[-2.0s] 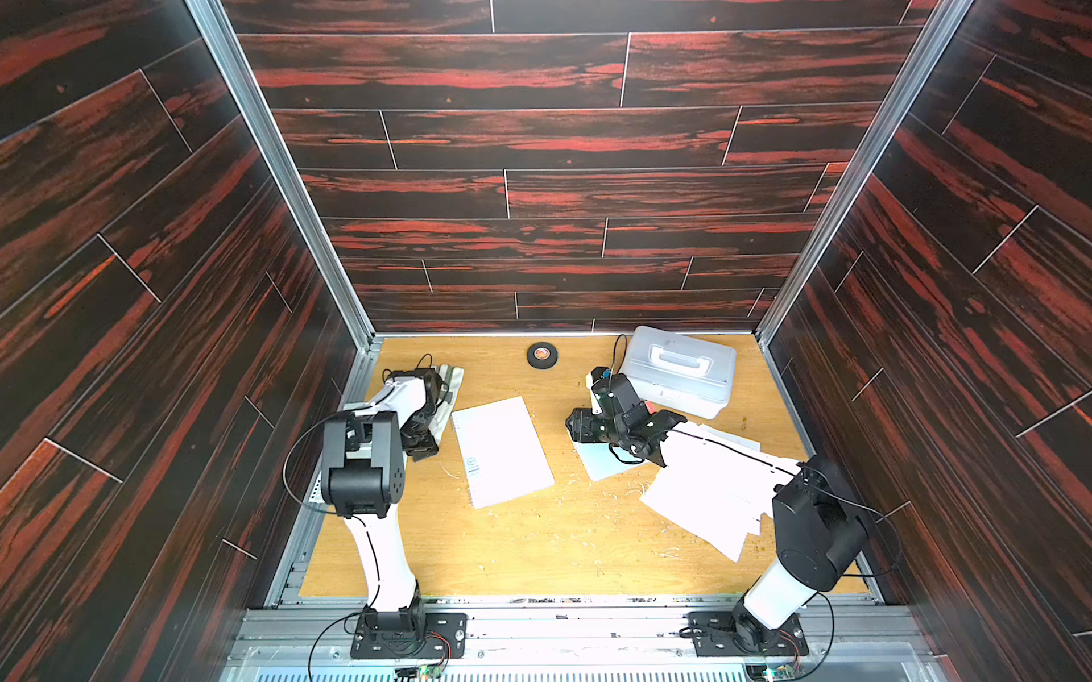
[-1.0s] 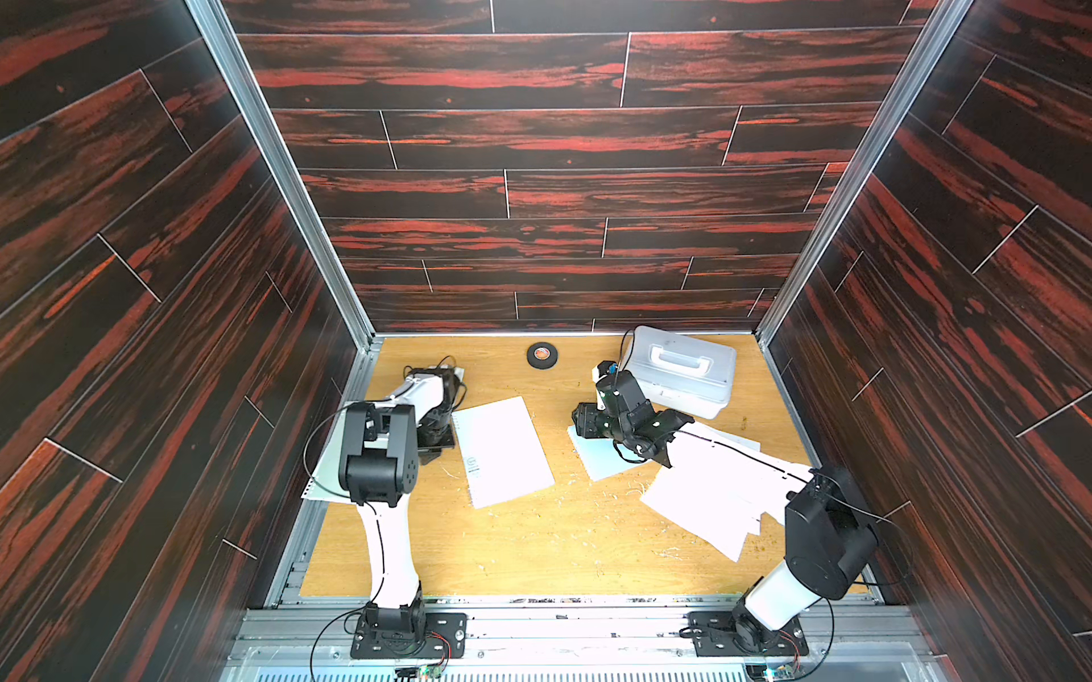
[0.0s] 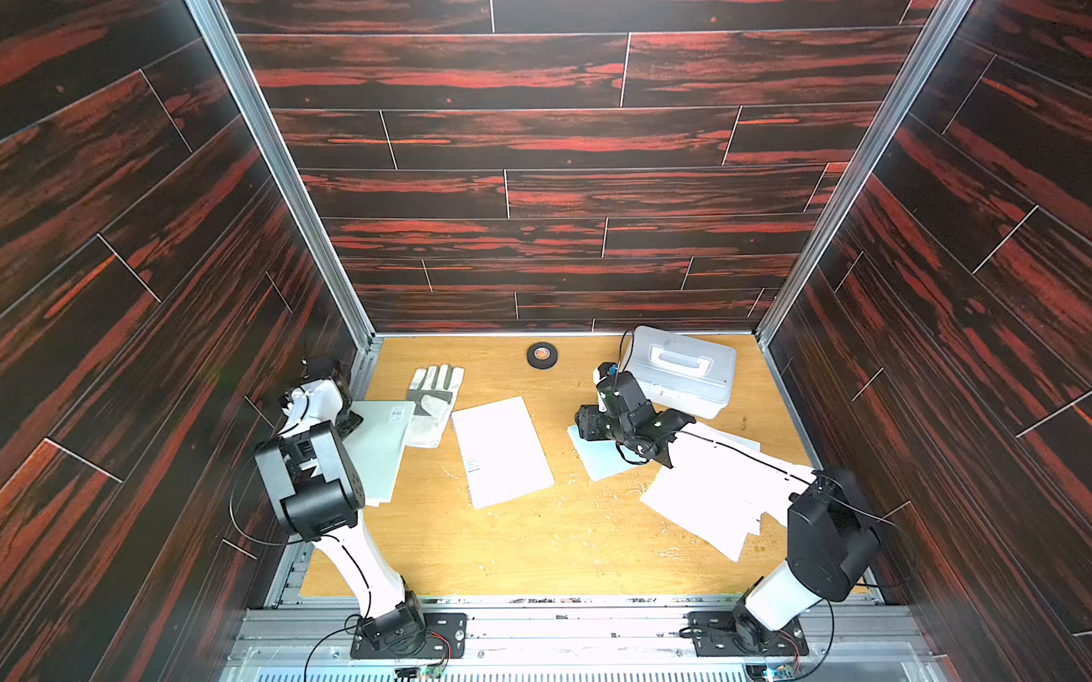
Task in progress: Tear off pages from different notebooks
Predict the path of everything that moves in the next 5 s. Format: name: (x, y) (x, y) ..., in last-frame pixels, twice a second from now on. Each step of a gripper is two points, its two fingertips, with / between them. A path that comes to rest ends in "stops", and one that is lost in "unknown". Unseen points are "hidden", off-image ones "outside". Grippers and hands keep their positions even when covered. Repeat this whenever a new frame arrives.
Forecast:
large pale green spiral notebook: (369, 452) (369, 452) (375, 451) (386, 450) (389, 450) (403, 458) (428, 472) (439, 486) (439, 492) (428, 492) (421, 490)
white notebook: (502, 450) (502, 450) (505, 451) (508, 452) (508, 452) (515, 454) (527, 458) (537, 462) stops
white and grey work glove: (433, 404) (433, 404) (440, 403) (447, 402) (447, 402) (454, 402) (466, 402) (468, 409) (465, 412) (456, 411) (450, 409)
left gripper: (346, 433)/(360, 421) (359, 435)/(374, 421) (385, 444)/(400, 431) (414, 433)/(429, 423) (391, 412)/(406, 398) (381, 420)/(398, 405) (414, 441)/(430, 433) (424, 455)/(439, 450) (419, 467)/(432, 461) (424, 482)/(438, 473) (428, 492)/(444, 481)
right gripper: (578, 418)/(584, 436) (579, 412)/(585, 431) (581, 409)/(586, 428) (581, 410)/(586, 429) (580, 412)/(585, 431) (579, 413)/(584, 431) (576, 413)/(581, 431) (529, 461)/(539, 473) (498, 487)/(510, 491) (476, 469)/(485, 475) (486, 435)/(495, 443)

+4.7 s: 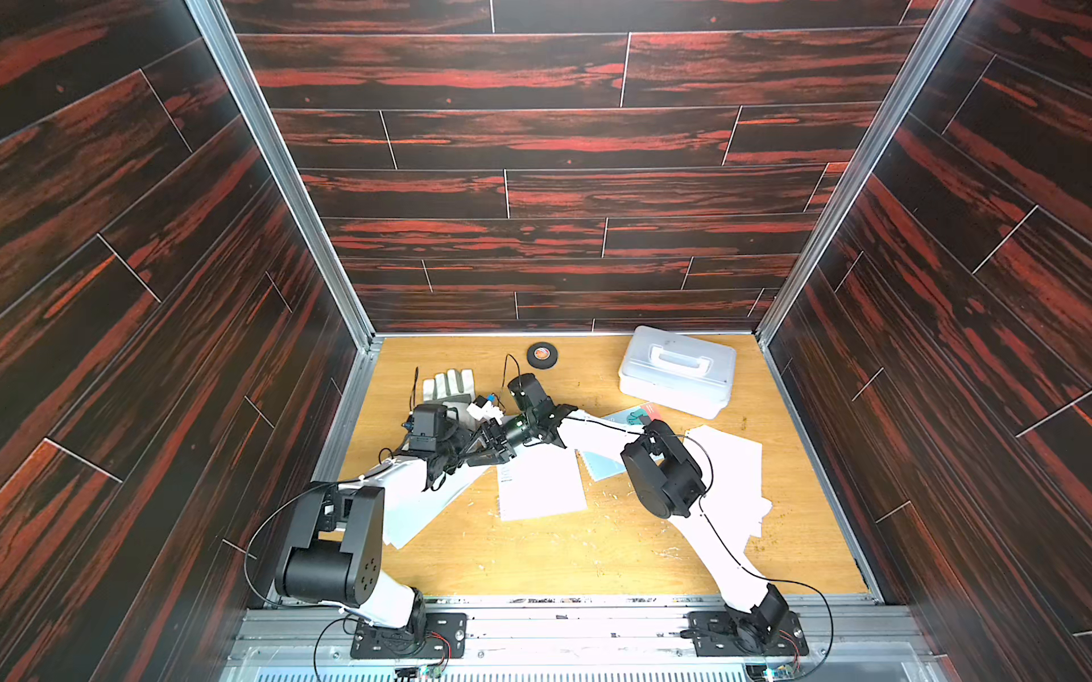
large pale green spiral notebook: (421, 491) (420, 490) (421, 485) (421, 484) (421, 484) (422, 484) (420, 483) (418, 486) (428, 500) (445, 513) (448, 510)
white notebook: (539, 464) (539, 464) (539, 464) (539, 455) (538, 445) (537, 436) stops
white and grey work glove: (450, 409) (450, 409) (450, 409) (451, 409) (453, 408) (454, 407) (454, 407) (455, 408) (465, 413) (481, 420) (483, 421)
left gripper: (428, 489)/(444, 479) (427, 494)/(444, 482) (409, 475)/(420, 466) (414, 472)/(427, 463) (427, 473)/(443, 463) (440, 460)/(456, 449) (438, 423)/(449, 411) (432, 429)/(444, 416) (441, 445)/(453, 433) (454, 457)/(465, 445) (438, 476)/(452, 462)
right gripper: (466, 455)/(473, 464) (504, 417)/(515, 425) (505, 451)/(516, 457) (492, 460)/(503, 466) (477, 459)/(490, 465) (466, 454)/(478, 460) (469, 465)/(477, 469) (472, 488)/(480, 490) (469, 484)/(480, 487) (467, 465)/(480, 470) (485, 473)/(495, 476)

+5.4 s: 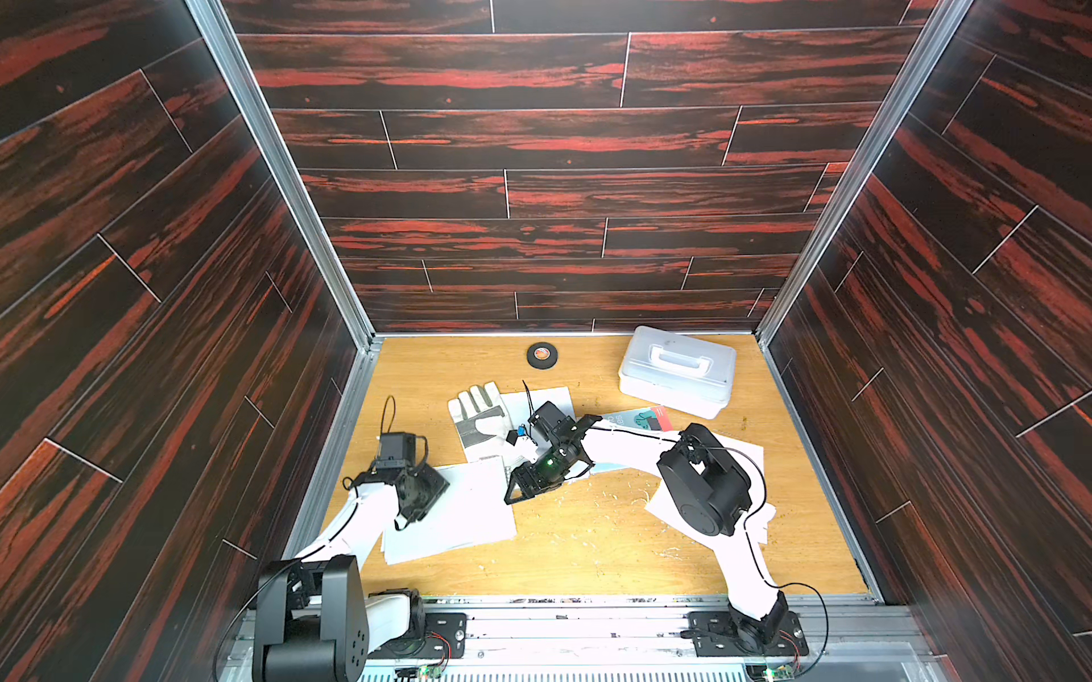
large pale green spiral notebook: (445, 510) (432, 508) (428, 506) (430, 503) (436, 506) (451, 507) (470, 490) (482, 480) stops
left gripper: (403, 527)/(420, 517) (409, 534)/(427, 520) (411, 535)/(428, 520) (411, 537)/(428, 520) (423, 502)/(436, 487) (457, 430)/(462, 418) (490, 430)/(493, 422) (506, 432)/(505, 425) (503, 429)/(502, 421) (478, 421)/(479, 411) (446, 492)/(456, 475)
right gripper: (505, 500)/(515, 500) (481, 506)/(490, 506) (462, 488)/(469, 491) (480, 494)/(486, 498) (487, 494)/(494, 498) (502, 491)/(509, 495) (517, 476)/(524, 480) (523, 465)/(530, 468) (529, 464)/(535, 468) (537, 472)/(544, 476) (536, 492)/(544, 495)

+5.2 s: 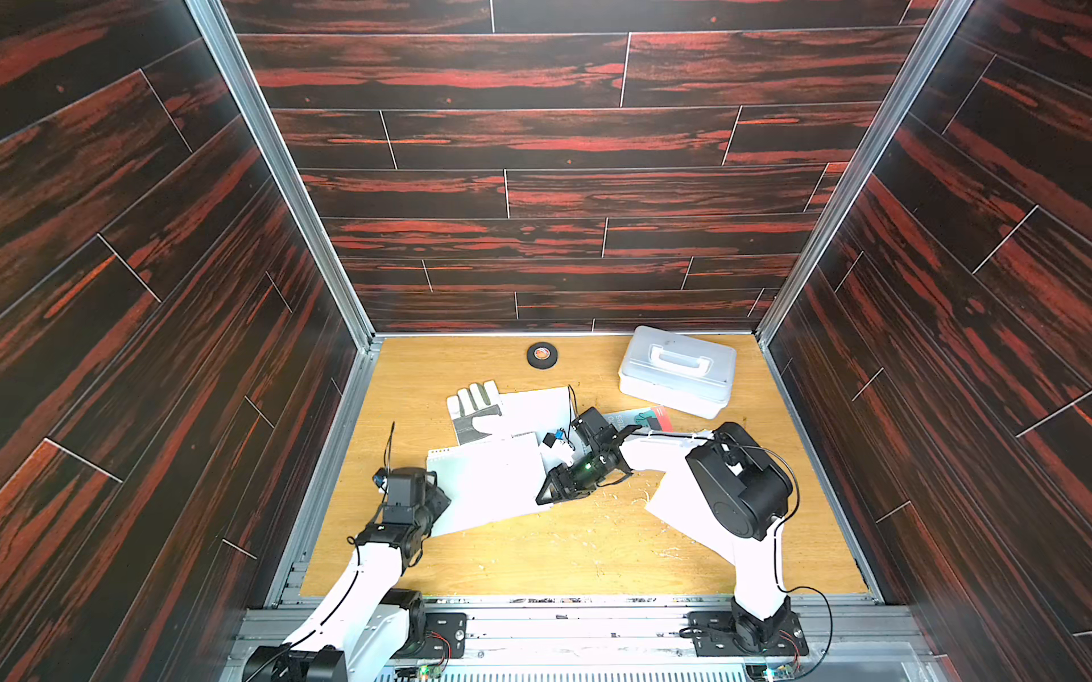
large pale green spiral notebook: (488, 483) (489, 479) (490, 491) (491, 499) (493, 504) (498, 507) (513, 502) (525, 500) (531, 496) (538, 503) (554, 492)
left gripper: (433, 520)/(447, 501) (442, 491)/(448, 477) (464, 442)/(467, 430) (487, 428)/(492, 416) (509, 424)/(516, 411) (527, 421)/(536, 407) (529, 421)/(537, 407) (535, 428)/(545, 412) (543, 437)/(550, 426) (541, 455)/(547, 447) (539, 451)/(547, 442)
right gripper: (536, 500)/(544, 503) (532, 494)/(539, 498) (539, 502)/(546, 506) (543, 505)/(550, 509) (546, 506)/(552, 509) (552, 501)/(558, 504) (567, 476)/(574, 479) (570, 458)/(577, 462) (576, 454)/(583, 457) (571, 432)/(582, 439) (588, 424)/(601, 438)

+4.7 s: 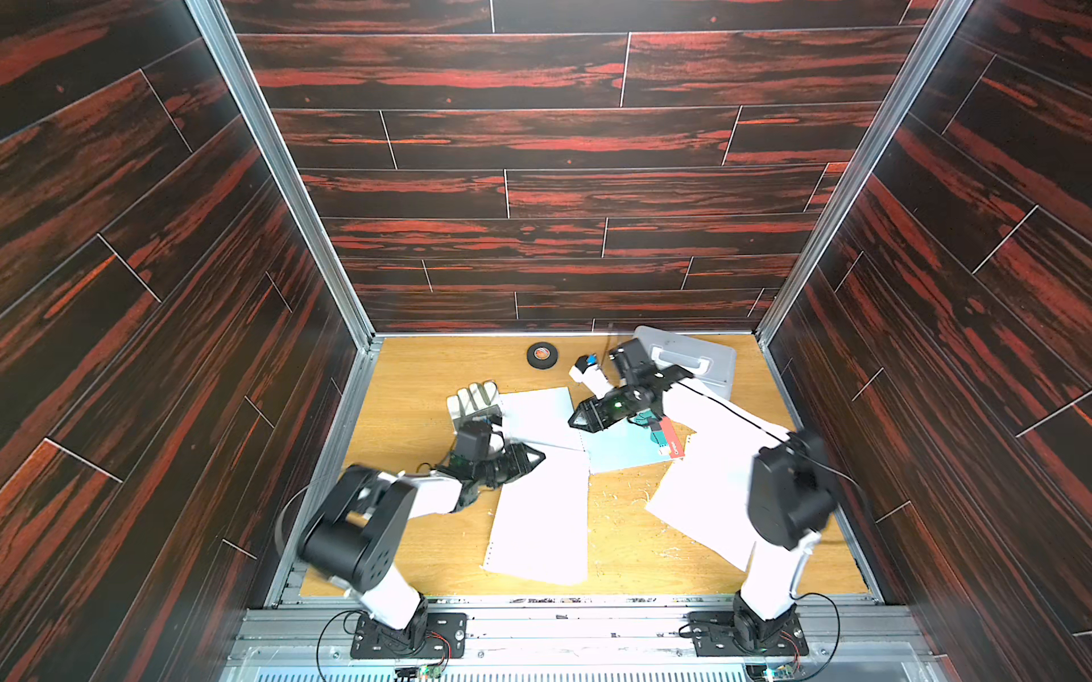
large pale green spiral notebook: (541, 510) (565, 477) (563, 477) (564, 477) (563, 477) (559, 477) (556, 478) (552, 479) (548, 483) stops
left gripper: (537, 464)/(544, 455) (541, 440)/(549, 430) (543, 445)/(553, 431) (543, 445)/(553, 431) (541, 445)/(551, 431) (538, 444)/(548, 430) (536, 443)/(546, 430) (534, 443)/(544, 430) (532, 445)/(543, 430) (532, 445)/(542, 430) (525, 449)/(528, 431)
right gripper: (568, 421)/(582, 430) (606, 426)/(618, 445) (607, 435)/(618, 455) (598, 462)/(609, 477) (591, 471)/(600, 486) (583, 472)/(592, 489) (576, 472)/(583, 491) (566, 469)/(578, 484) (559, 476)/(572, 488) (571, 485)/(582, 497) (569, 478)/(580, 488)

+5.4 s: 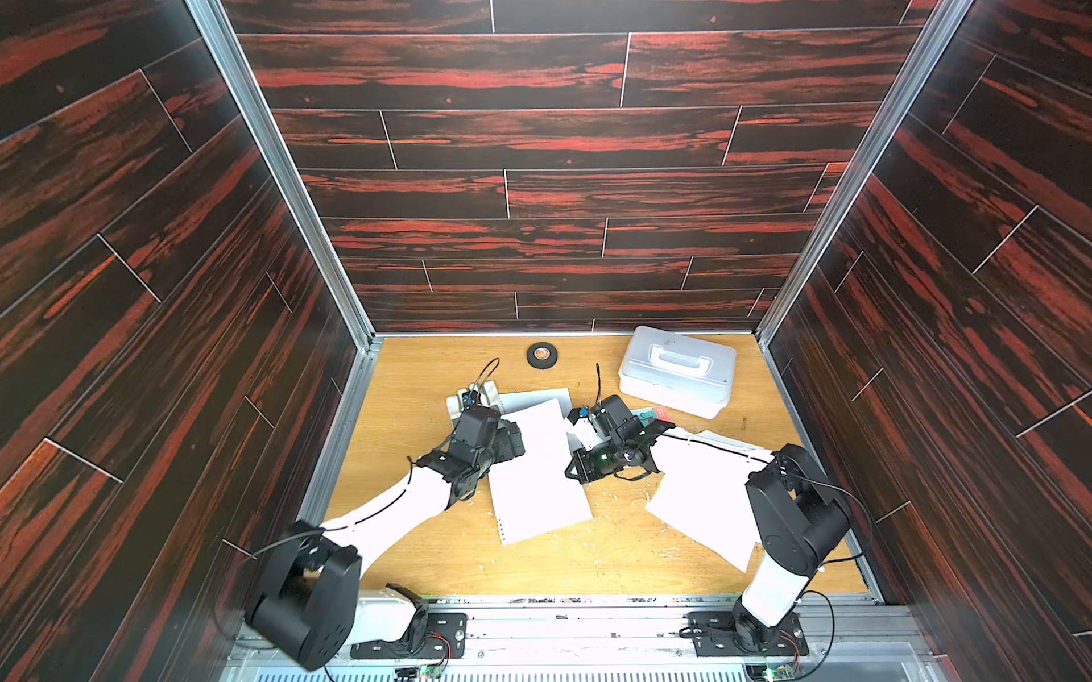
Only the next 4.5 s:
large pale green spiral notebook: (536, 476) (532, 460) (531, 455) (531, 454) (533, 452) (538, 447) stops
left gripper: (519, 452)/(517, 431) (520, 477)/(522, 454) (568, 503)/(573, 476) (586, 485)/(576, 461) (584, 484)/(573, 459) (544, 486)/(536, 464) (532, 486)/(525, 465) stops
right gripper: (567, 472)/(578, 481) (551, 454)/(561, 459) (553, 443)/(563, 452) (551, 440)/(563, 450) (554, 443)/(564, 451) (568, 460)/(580, 467) (572, 465)/(584, 472) stops

